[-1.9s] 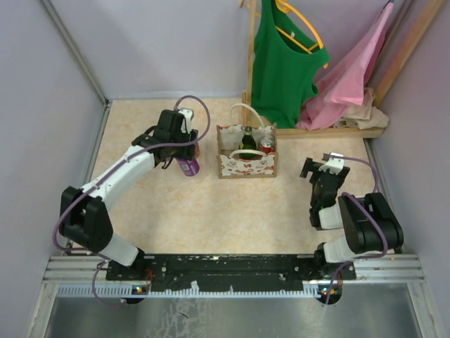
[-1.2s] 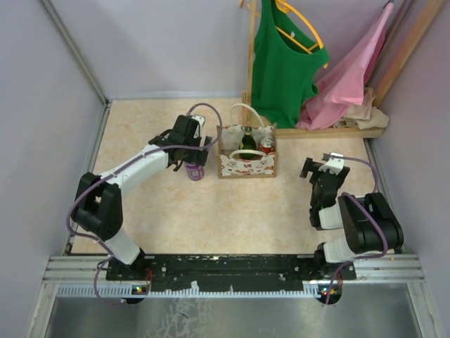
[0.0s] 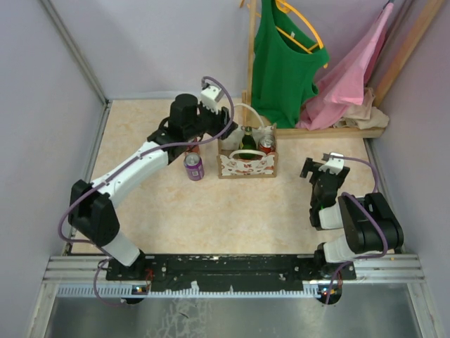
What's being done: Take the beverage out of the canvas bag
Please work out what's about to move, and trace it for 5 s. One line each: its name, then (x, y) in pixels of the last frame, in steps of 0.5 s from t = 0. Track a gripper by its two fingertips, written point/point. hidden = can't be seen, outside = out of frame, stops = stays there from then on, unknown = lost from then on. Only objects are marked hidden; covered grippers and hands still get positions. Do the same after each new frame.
robot's left gripper: (227, 119)/(238, 125) (239, 122)/(246, 127) (241, 125)/(250, 134) (246, 129)/(252, 136) (247, 129)/(255, 140) (249, 131)/(255, 140) (252, 129)/(258, 138) (253, 128)/(259, 137) (253, 130)/(256, 134) (253, 128)/(256, 132) (251, 120)/(255, 125)

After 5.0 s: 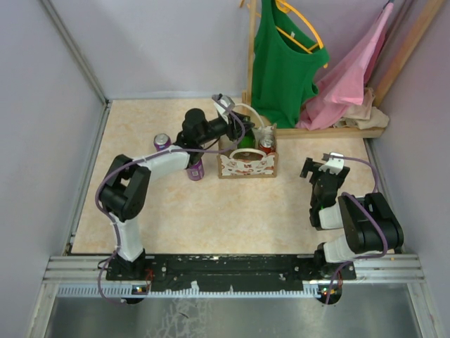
green glass bottle: (246, 137) (238, 122) (197, 126) (162, 155) (160, 166) (163, 168) stops
robot's left gripper: (251, 119)/(254, 123) (240, 98)/(244, 104) (187, 103)/(194, 107) (149, 131)/(157, 132) (154, 150)/(160, 151) (155, 147)/(162, 147) (146, 139)/(167, 140) (150, 113)/(174, 118) (228, 89)/(243, 104) (254, 123)/(263, 133) (260, 134)/(268, 144)

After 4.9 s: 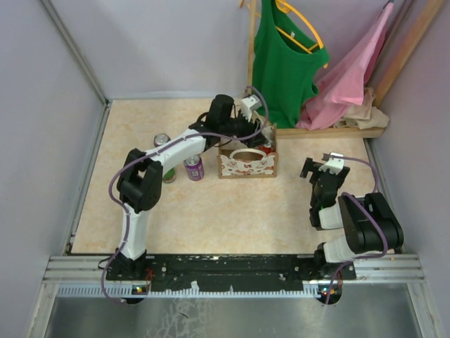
red soda can: (266, 146) (266, 146) (266, 146) hidden hidden (253, 123) (203, 137) hidden hidden (184, 192) (187, 192)
robot's left gripper: (260, 133)/(268, 142) (259, 136)/(268, 147) (262, 137)/(273, 151) (263, 139)/(271, 149) (260, 135)/(270, 146) (249, 112)/(261, 125) (199, 122)/(216, 132) (170, 157)/(188, 161) (168, 183)/(185, 186) (176, 183)/(193, 187) (182, 185)/(197, 189)

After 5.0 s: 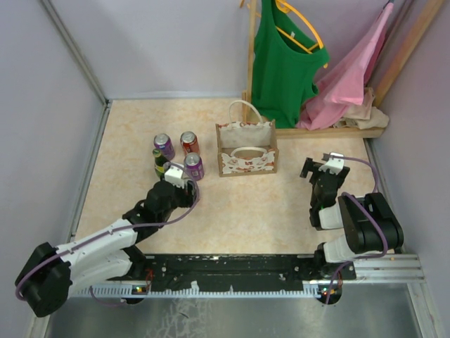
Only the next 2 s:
robot's left gripper: (181, 185)/(198, 189) (179, 170)/(201, 177) (148, 133)/(174, 135) (85, 146)/(109, 134) (56, 178)/(73, 157)

